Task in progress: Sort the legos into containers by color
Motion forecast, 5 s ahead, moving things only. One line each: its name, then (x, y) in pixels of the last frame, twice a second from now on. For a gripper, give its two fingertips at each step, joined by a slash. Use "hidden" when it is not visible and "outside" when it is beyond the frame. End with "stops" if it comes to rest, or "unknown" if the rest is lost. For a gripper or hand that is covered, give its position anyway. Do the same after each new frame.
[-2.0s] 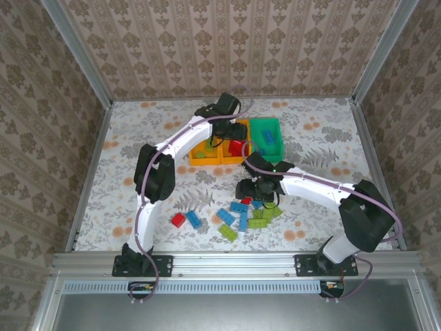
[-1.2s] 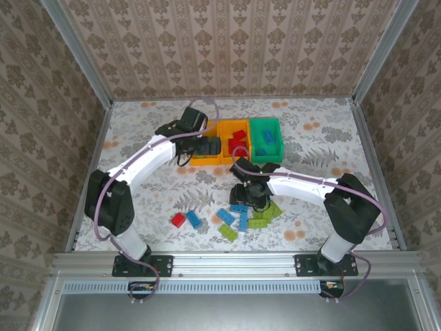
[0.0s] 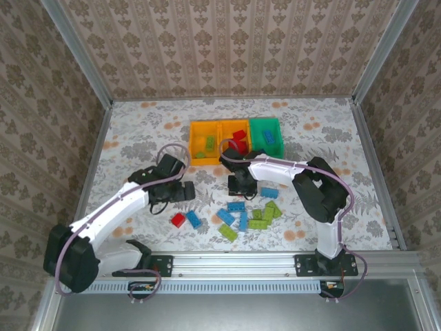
small red lego brick: (236, 192) hidden hidden hidden (236, 145) stops
blue lego brick: (194, 219) (194, 219) (194, 219) (194, 219) (195, 219) (199, 217) (215, 218) stops
robot's left gripper: (163, 197)/(188, 193) (159, 216)/(185, 213) (161, 220)/(187, 219) (163, 222)/(186, 223) (161, 221)/(184, 223) (168, 216)/(186, 218) (172, 219)/(187, 222) (179, 219)/(186, 220) (190, 191)/(197, 192) (225, 139)/(232, 140) (236, 136)/(243, 137)
robot's right gripper: (235, 194)/(244, 194) (234, 171)/(242, 172) (232, 146)/(240, 148) (227, 141)/(243, 144) (226, 135)/(243, 139) (231, 132)/(248, 137) (235, 131)/(252, 136) (236, 133)/(253, 138) (244, 146)/(263, 149) (263, 171)/(282, 174) (262, 186)/(282, 191)

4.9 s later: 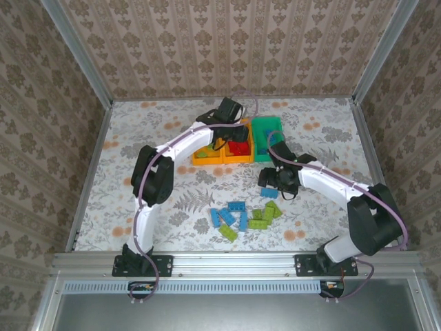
blue lego brick: (269, 192) (269, 192) (269, 183) (270, 155) (270, 146) stops
robot's left gripper: (237, 134)/(244, 135) (231, 137)/(245, 139) (215, 135)/(237, 139) (208, 167)/(228, 172) (202, 196)/(222, 200) (203, 212)/(221, 214) (209, 221)/(222, 222) (212, 219)/(217, 219) (208, 203)/(213, 203) (243, 156)/(248, 158) (265, 141)/(269, 142)
robot's right gripper: (264, 183)/(284, 188) (261, 192)/(280, 197) (262, 184)/(277, 188) (267, 139)/(281, 143) (263, 138)/(281, 143) (264, 138)/(282, 143) (268, 139)/(288, 145) (277, 141)/(297, 148) (281, 157)/(301, 164) (284, 178)/(303, 187) (275, 191)/(293, 199)

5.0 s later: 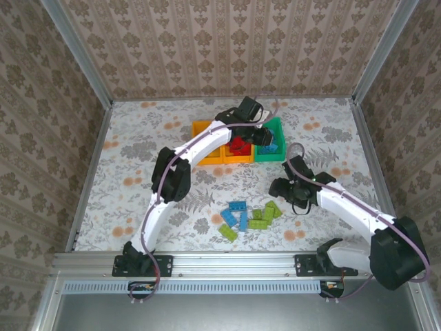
green lego brick: (267, 214) (267, 214) (267, 214) (267, 214) (265, 212) (256, 191) (228, 151) (212, 141) stops
green lego brick: (274, 209) hidden hidden hidden hidden hidden (261, 190) (261, 190) (261, 190) (261, 190) hidden
robot's left gripper: (265, 141)/(269, 142) (261, 138)/(274, 140) (255, 139)/(269, 142) (246, 147)/(261, 149) (241, 145)/(256, 146) (215, 145)/(230, 143) (180, 153)/(196, 149) (169, 168)/(187, 162) (169, 173)/(187, 167) stops
robot's right gripper: (274, 192)/(292, 199) (266, 209)/(284, 215) (265, 215)/(280, 220) (260, 213)/(275, 218) (262, 210)/(270, 212) (258, 189)/(266, 191) (220, 145)/(228, 146) (207, 135)/(221, 139) (220, 156)/(239, 155) (259, 193)/(277, 189) (259, 193)/(267, 191)

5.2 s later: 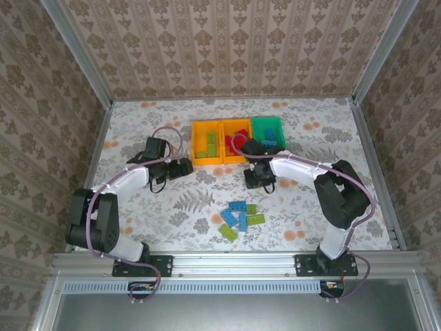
small green lego brick: (251, 209) (251, 209) (251, 209) (251, 209) (251, 209) (254, 209) (260, 208) (260, 208) hidden hidden hidden
robot's left gripper: (170, 175)/(189, 169) (171, 177)/(191, 171) (172, 178)/(192, 173) (173, 179)/(192, 174) (177, 182)/(197, 178) stops
robot's right gripper: (251, 184)/(258, 183) (211, 141)/(217, 141) (203, 135)/(217, 138) (236, 181)/(254, 181) (245, 205)/(263, 205) (249, 210)/(264, 210) (259, 208)/(273, 209) (258, 209)/(273, 211) (261, 211)/(270, 212) (237, 177)/(243, 177) (213, 150)/(218, 150)

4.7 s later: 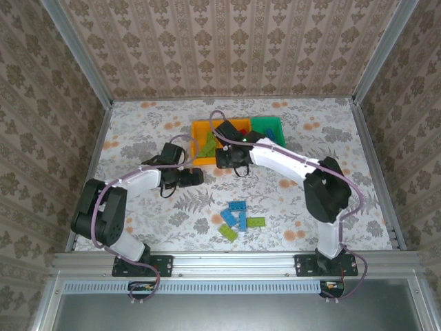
green lego brick: (256, 222) (256, 222) (256, 222) (256, 222) (256, 222) (256, 223) (257, 224) (246, 181) (219, 147) (201, 143) (201, 143)
robot's left gripper: (179, 183)/(199, 179) (178, 182)/(199, 179) (179, 182)/(199, 179) (183, 183)/(204, 181) (188, 182)/(208, 182) (189, 182)/(209, 181) (189, 183)/(209, 182) (185, 189)/(206, 189) (179, 197)/(201, 196) stops
robot's right gripper: (222, 163)/(228, 162) (208, 145)/(215, 146) (216, 159)/(233, 159) (262, 205)/(282, 210) (260, 211)/(271, 231) (252, 213)/(260, 232) (258, 221)/(261, 228) (254, 176)/(259, 182) (210, 138)/(217, 141) (199, 134)/(214, 140) (222, 179)/(240, 180)

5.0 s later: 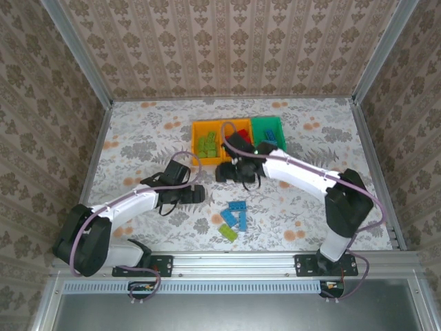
blue lego brick: (237, 205) (237, 205) (237, 205) (237, 205) (237, 205) (237, 205) (237, 205) (237, 205) (238, 206) (240, 200) (245, 189)
blue lego brick: (243, 221) (243, 221) (243, 221) (245, 222) (259, 208) (274, 147) (269, 141) (264, 136) stops
robot's left gripper: (177, 196)/(200, 195) (178, 195)/(200, 194) (178, 195)/(200, 194) (178, 195)/(200, 194) (178, 196)/(200, 195) (189, 193)/(212, 197) (206, 190)/(227, 200) (220, 198)/(243, 205) (227, 207)/(250, 211) (230, 206)/(246, 209) (241, 177)/(257, 181)
robot's right gripper: (221, 178)/(239, 178) (237, 213)/(252, 213) (237, 214)/(251, 215) (241, 218)/(251, 218) (257, 202)/(262, 203) (273, 143)/(278, 144) (268, 129)/(276, 131) (264, 127)/(282, 133) (279, 133)/(299, 141) (289, 139)/(312, 146) (292, 151)/(314, 159)

